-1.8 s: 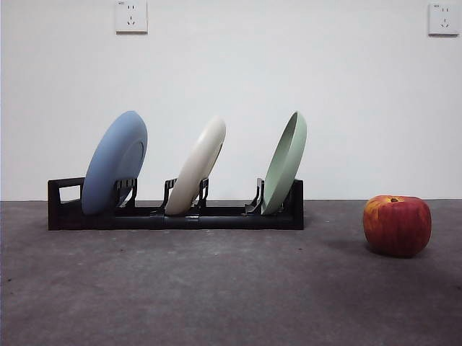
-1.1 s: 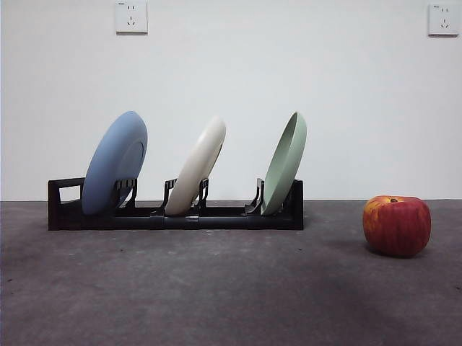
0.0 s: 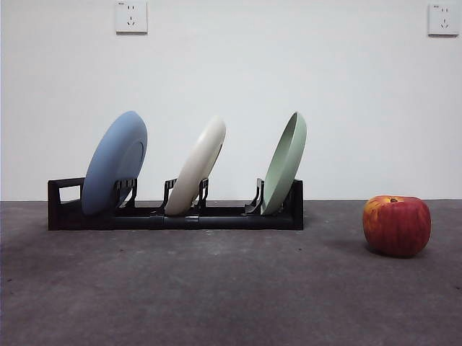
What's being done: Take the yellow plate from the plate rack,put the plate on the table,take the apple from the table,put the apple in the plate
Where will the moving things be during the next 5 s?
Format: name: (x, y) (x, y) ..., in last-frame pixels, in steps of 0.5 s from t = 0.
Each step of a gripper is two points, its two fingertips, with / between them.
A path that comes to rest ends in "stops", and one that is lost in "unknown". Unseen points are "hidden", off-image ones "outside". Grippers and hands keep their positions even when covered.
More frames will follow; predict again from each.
cream plate: (196, 167) (196, 167) (196, 167) (196, 167) (196, 167) (196, 165) (200, 159) (191, 106) (182, 53) (181, 109) (189, 230)
left gripper: outside outside (132, 31)/(173, 18) (189, 112)/(230, 96) (197, 137)/(234, 126) (209, 128)/(229, 127) (221, 128)/(226, 127) (210, 64)/(215, 63) (201, 11)/(205, 11) (203, 92)/(204, 98) (211, 244)/(213, 255)

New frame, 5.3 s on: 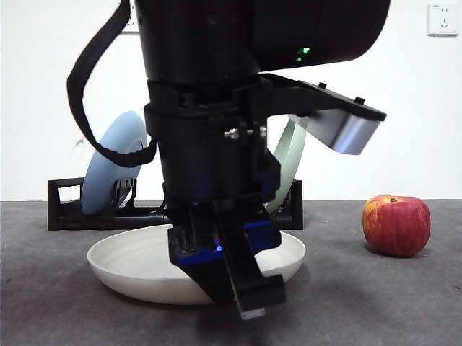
red apple: (397, 226) (397, 226) (397, 226) (397, 226) (398, 226) (376, 202) (291, 112) (221, 206) (214, 235) (213, 236) (210, 236)
left gripper: (220, 290)/(224, 303) (231, 285)/(232, 317) outside outside outside outside outside outside outside outside outside
right gripper: outside outside (432, 10)/(461, 32) (366, 158)/(433, 172) (361, 219)/(426, 217) (346, 205)/(402, 201) (262, 110)/(314, 116) (188, 210)/(250, 203) (179, 241)/(244, 228) (178, 238)/(248, 230) (187, 194)/(265, 202)

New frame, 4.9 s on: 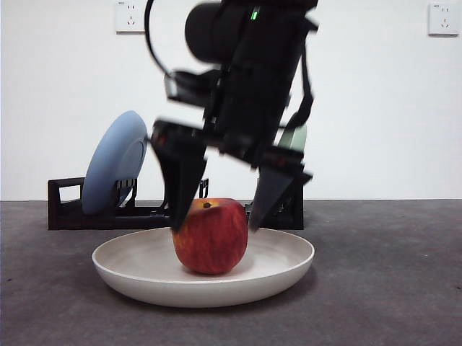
right gripper: (175, 231)/(253, 231) (234, 50)/(311, 88) outside outside outside outside outside outside outside outside outside

